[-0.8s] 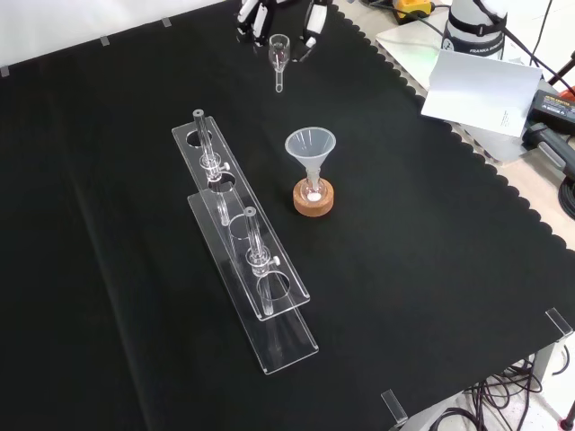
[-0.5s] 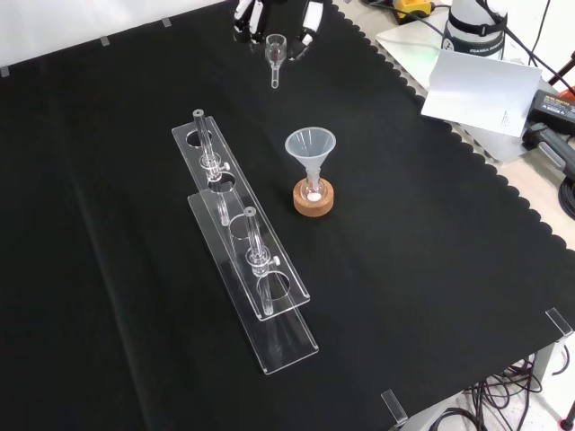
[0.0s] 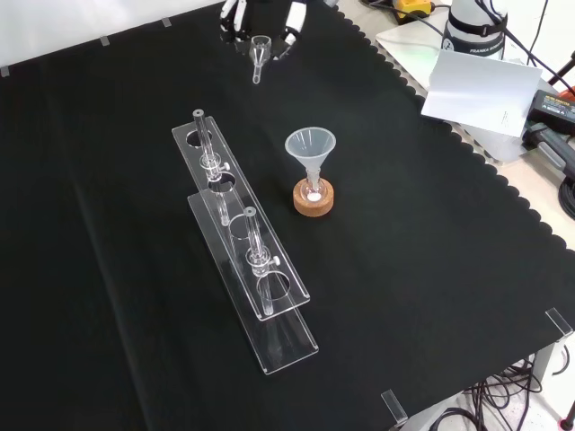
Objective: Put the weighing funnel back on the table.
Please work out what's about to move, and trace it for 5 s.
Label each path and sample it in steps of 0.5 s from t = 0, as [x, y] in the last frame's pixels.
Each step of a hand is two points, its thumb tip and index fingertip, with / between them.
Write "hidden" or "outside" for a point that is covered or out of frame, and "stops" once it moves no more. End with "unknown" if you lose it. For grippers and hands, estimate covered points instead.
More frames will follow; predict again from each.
glass weighing funnel: [260, 56] [236, 60] [211, 71] [186, 93] [180, 113] [185, 131] [190, 143] [190, 147] [188, 149] [186, 152] [188, 154]
black and white robot hand: [275, 58]/[243, 51] [251, 62]/[220, 55] [226, 72]/[196, 66] [201, 92]/[173, 88] [194, 110]/[166, 110] [199, 127]/[171, 128] [204, 137]/[176, 141] [204, 141]/[176, 145] [202, 143]/[174, 147] [201, 146]/[173, 150] [202, 148]/[174, 153]

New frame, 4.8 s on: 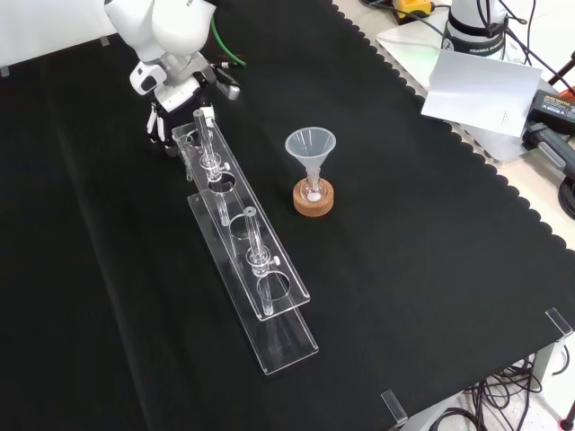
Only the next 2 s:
black and white robot hand: [201, 148]/[173, 153] [203, 148]/[175, 153] [205, 147]/[176, 153] [210, 143]/[168, 153] [215, 133]/[165, 141]

